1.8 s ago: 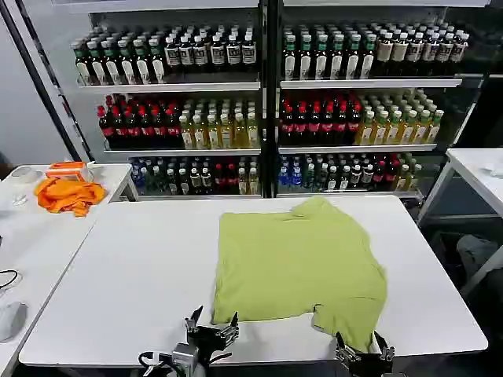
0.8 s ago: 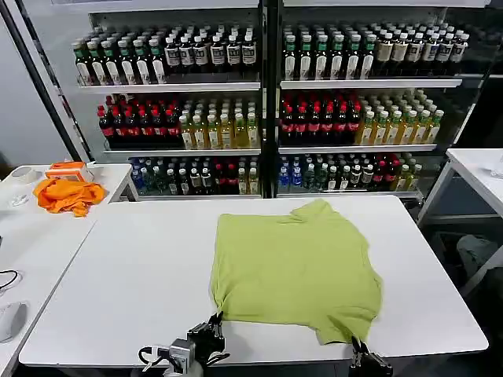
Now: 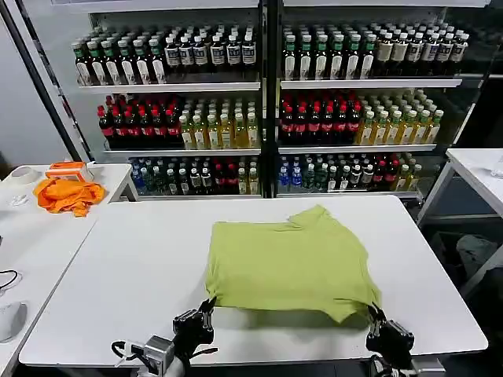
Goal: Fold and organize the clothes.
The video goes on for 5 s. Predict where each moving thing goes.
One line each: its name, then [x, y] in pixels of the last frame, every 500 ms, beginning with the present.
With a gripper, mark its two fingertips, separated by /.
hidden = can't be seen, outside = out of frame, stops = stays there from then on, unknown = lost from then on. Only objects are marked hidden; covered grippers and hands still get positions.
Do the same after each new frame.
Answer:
light green T-shirt: [294, 263] [292, 258] [291, 256] [291, 255] [290, 256] [288, 258] [288, 270] [288, 283] stops
robot's left gripper: [215, 302]/[216, 302] [222, 288]/[222, 289] [218, 272]/[229, 276] [208, 273]/[234, 281] [219, 284]/[221, 285] [219, 289]/[220, 289] [220, 301]/[221, 301] [203, 318]/[231, 328] [170, 304]/[199, 313] [172, 263]/[199, 268] [194, 247]/[218, 251]
robot's right gripper: [365, 292]/[365, 292] [359, 270]/[359, 270] [337, 268]/[365, 262] [345, 274]/[374, 270] [366, 288]/[366, 288] [364, 294]/[364, 294] [370, 301]/[370, 301] [364, 311]/[396, 308] [365, 284]/[397, 281] [335, 244]/[361, 243] [312, 227]/[334, 226]

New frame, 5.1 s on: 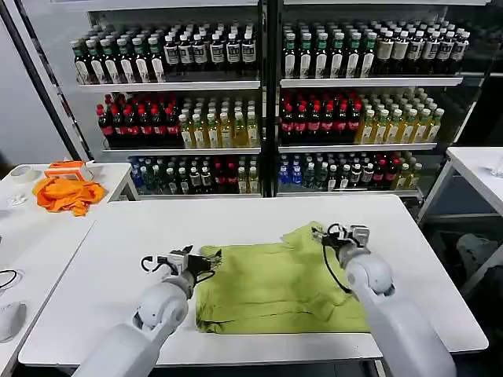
light green T-shirt: [287, 286] [284, 285] [281, 284] [281, 283] [281, 285] [282, 291] [281, 299] [281, 300] [281, 300] [281, 300] [277, 299]
robot's left gripper: [197, 248]/[221, 252] [213, 255]/[213, 255] [213, 256]/[214, 256] [213, 249]/[214, 249] [211, 252]/[212, 252] [208, 267]/[209, 267] [195, 287]/[221, 294] [188, 284]/[216, 289] [189, 295]/[217, 293] [203, 299]/[203, 299] [201, 298]/[202, 297]
robot's right gripper: [309, 226]/[332, 226] [312, 229]/[312, 229] [312, 231]/[312, 231] [316, 226]/[316, 226] [329, 230]/[329, 230] [344, 248]/[344, 248] [334, 276]/[361, 276] [338, 285]/[366, 285] [338, 296]/[367, 297] [336, 303]/[365, 303] [335, 305]/[365, 306]

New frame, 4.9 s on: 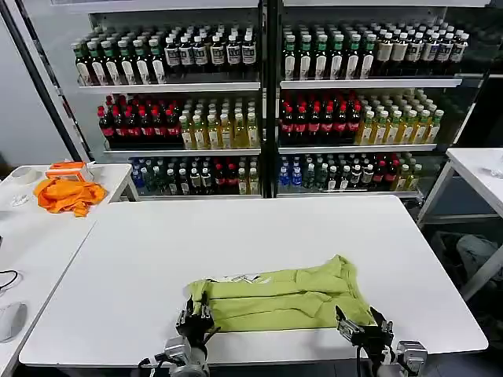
light green T-shirt: [282, 299] [255, 296] [242, 293] [252, 293] [262, 292] [263, 293] [263, 294] [263, 294] [267, 293] [257, 289] [221, 280]
robot's left gripper: [202, 298]/[203, 298] [189, 291]/[190, 291] [152, 269]/[153, 269] [226, 266]/[226, 266] [264, 270]/[287, 262] [278, 265]/[306, 264] [212, 279]/[238, 274] [221, 294]/[244, 287] [239, 288]/[240, 288] [242, 283]/[243, 282] [231, 271]/[231, 270]
robot's right gripper: [335, 305]/[365, 306] [338, 302]/[367, 303] [339, 297]/[369, 298] [342, 297]/[372, 297] [339, 295]/[368, 295] [338, 292]/[367, 292] [334, 291]/[362, 291] [338, 291]/[367, 291] stops

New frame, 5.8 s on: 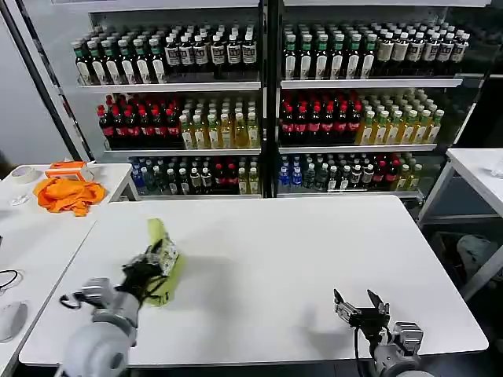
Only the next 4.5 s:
light green T-shirt: [163, 265] [217, 267] [258, 271] [280, 276] [280, 276] [280, 276] [281, 274] [285, 273] stops
robot's left gripper: [158, 243]/[159, 243] [239, 253]/[240, 253] [287, 257]/[315, 265] [308, 252]/[337, 257] [232, 237]/[258, 232] [203, 247]/[228, 239] [194, 252]/[220, 244] [193, 256]/[219, 248] [196, 255]/[225, 254] [190, 260]/[221, 260]
robot's right gripper: [333, 288]/[362, 288] [340, 286]/[369, 287] [338, 283]/[367, 284] [325, 275]/[352, 276] [303, 266]/[328, 269] [315, 264]/[315, 264] [316, 254]/[316, 254] [303, 239]/[327, 243] [325, 241]/[352, 241] [340, 260]/[371, 259]

